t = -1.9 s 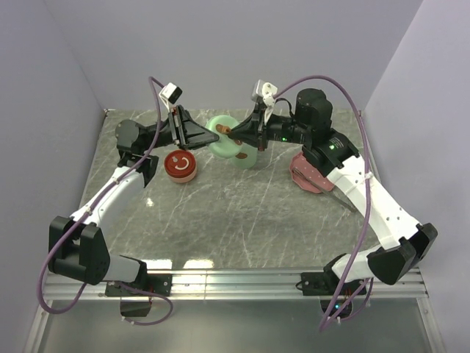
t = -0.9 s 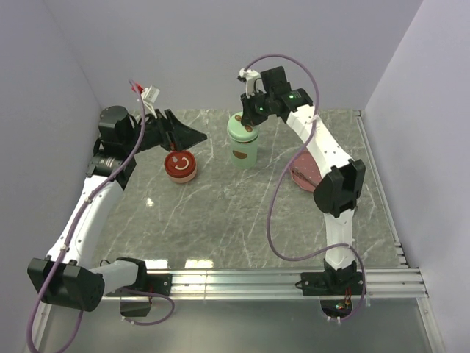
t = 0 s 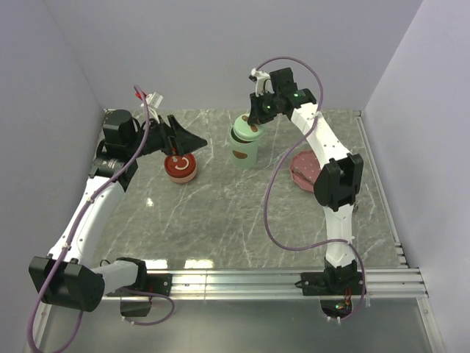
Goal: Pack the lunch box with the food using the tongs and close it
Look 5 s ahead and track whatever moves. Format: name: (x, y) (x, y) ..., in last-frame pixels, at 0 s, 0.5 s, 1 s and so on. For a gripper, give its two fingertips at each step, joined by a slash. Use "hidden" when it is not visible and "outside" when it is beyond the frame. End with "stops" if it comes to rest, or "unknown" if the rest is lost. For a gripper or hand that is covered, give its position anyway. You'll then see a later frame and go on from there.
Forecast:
green lid with brown handle: (249, 127) (245, 129) (243, 131) (242, 132) (239, 134) (229, 143) (220, 152) (214, 159) stops
green cylindrical lunch box: (244, 149) (244, 149) (243, 149) (243, 149) (239, 151) (230, 161) (221, 170) (216, 176) stops
robot's left gripper: (194, 139)/(206, 141) (194, 140)/(206, 141) (194, 140)/(207, 142) (194, 141)/(207, 142) (195, 142)/(208, 143) (195, 142)/(208, 143) (190, 144)/(204, 144) (186, 146)/(195, 149) (196, 134)/(198, 135) (208, 140)/(218, 147) (208, 148)/(219, 156)
robot's right gripper: (248, 123)/(248, 123) (245, 124)/(245, 124) (244, 129)/(244, 129) (242, 129)/(242, 129) (239, 131)/(239, 131) (231, 139)/(231, 139) (218, 153)/(218, 153) (213, 158)/(217, 155) (225, 143)/(233, 139) (253, 133)/(264, 130) (254, 137)/(265, 134)

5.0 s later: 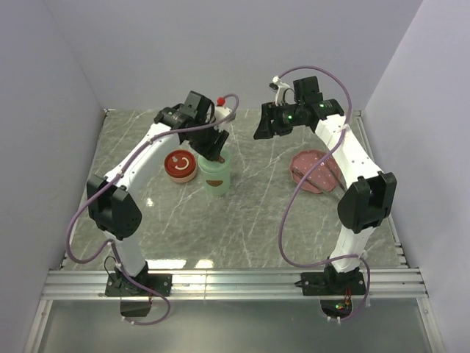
robot's left gripper: (208, 151)/(218, 160) (207, 155)/(217, 164) (212, 140)/(222, 148) (211, 153)/(221, 161) (211, 155)/(221, 164) (212, 156)/(222, 165) (215, 154)/(224, 163) (214, 151)/(225, 161) (208, 146)/(220, 157) (190, 120)/(206, 128) (172, 132)/(188, 135)
robot's right gripper: (255, 137)/(266, 134) (257, 136)/(268, 134) (257, 137)/(268, 134) (257, 137)/(268, 134) (257, 138)/(269, 135) (258, 139)/(269, 136) (258, 140)/(270, 137) (258, 142)/(270, 139) (259, 149)/(271, 147) (245, 175)/(254, 173) (227, 175)/(236, 174)

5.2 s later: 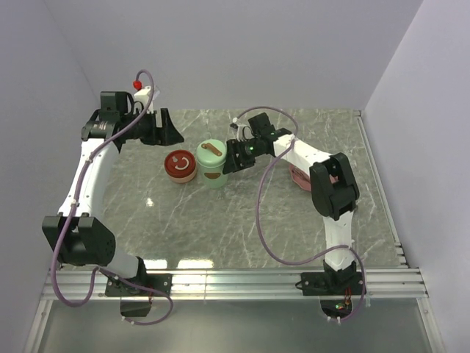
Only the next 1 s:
robot's left gripper: (167, 137)/(184, 139) (166, 149)/(184, 151) (165, 165)/(184, 172)
robot's right gripper: (223, 173)/(231, 171) (243, 161)/(254, 157) (268, 180)/(284, 171)

